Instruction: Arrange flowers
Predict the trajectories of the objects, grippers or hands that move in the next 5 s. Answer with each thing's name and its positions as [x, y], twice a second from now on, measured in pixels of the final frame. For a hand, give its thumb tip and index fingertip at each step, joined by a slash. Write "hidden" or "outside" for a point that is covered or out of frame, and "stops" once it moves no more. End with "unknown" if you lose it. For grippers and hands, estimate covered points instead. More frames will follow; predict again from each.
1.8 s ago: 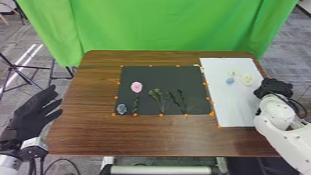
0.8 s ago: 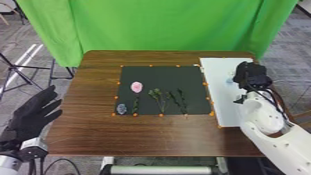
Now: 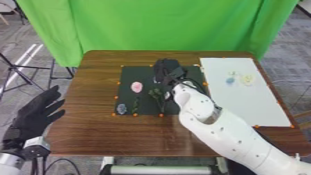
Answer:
small blue flower head: [230, 81] [230, 81] [230, 81] [230, 81] hidden hidden hidden hidden [185, 75] hidden hidden
right hand: [157, 82]/[155, 76] [155, 87]/[152, 81] [156, 87]/[153, 81] [158, 85]/[152, 74] [182, 84]/[180, 76] [207, 84]/[208, 78] [223, 83]/[226, 78] [206, 81]/[207, 75] [188, 79]/[188, 72] [168, 86]/[167, 80] [164, 90]/[163, 84]

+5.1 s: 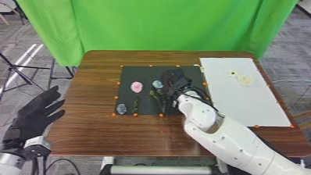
cream carnation head: [244, 80] [244, 80] [244, 80] [244, 80] hidden [241, 80] [208, 79] [181, 78] [182, 81] [182, 84] [182, 84]
right hand: [164, 91]/[163, 85] [166, 91]/[164, 83] [168, 91]/[165, 81] [191, 77]/[195, 64] [230, 81]/[236, 72] [237, 85]/[241, 75] [207, 82]/[210, 73] [179, 82]/[181, 71] [181, 85]/[183, 74] [181, 88]/[184, 75] [180, 87]/[185, 71]

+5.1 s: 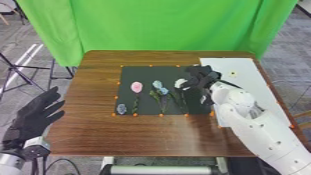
white flower with dark centre: [233, 73] hidden [233, 73] hidden [216, 86] [197, 99] [196, 99] stops
left hand: [64, 112]/[64, 102] [64, 112]/[64, 101] [64, 112]/[65, 101] [64, 112]/[65, 101] [65, 112]/[65, 102] [65, 111]/[65, 100] [62, 107]/[62, 96] [60, 103]/[58, 92] [63, 99]/[60, 87] [71, 95]/[67, 83] [74, 94]/[70, 82]
right hand: [180, 87]/[186, 70] [218, 76]/[226, 62] [226, 78]/[233, 66] [225, 79]/[228, 72] [211, 85]/[215, 80] [198, 98]/[200, 90] [211, 91]/[209, 79] [223, 84]/[218, 67] [229, 83]/[226, 67] [225, 88]/[230, 78] [225, 89]/[230, 79]

